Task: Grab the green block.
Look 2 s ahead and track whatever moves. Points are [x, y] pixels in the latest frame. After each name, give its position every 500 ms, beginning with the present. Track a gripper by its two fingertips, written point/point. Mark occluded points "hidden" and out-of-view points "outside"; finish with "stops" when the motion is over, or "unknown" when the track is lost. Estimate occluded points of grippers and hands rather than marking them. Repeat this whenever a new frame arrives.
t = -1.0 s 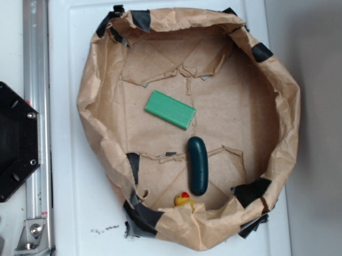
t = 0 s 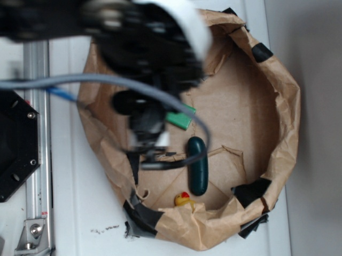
green block: [170, 110] [170, 110] [172, 110] [171, 104] [157, 101]
black robot gripper: [162, 77]/[152, 116] [177, 88]/[164, 123] [191, 92]/[177, 123] [198, 90]/[186, 123] [191, 85]/[176, 121]

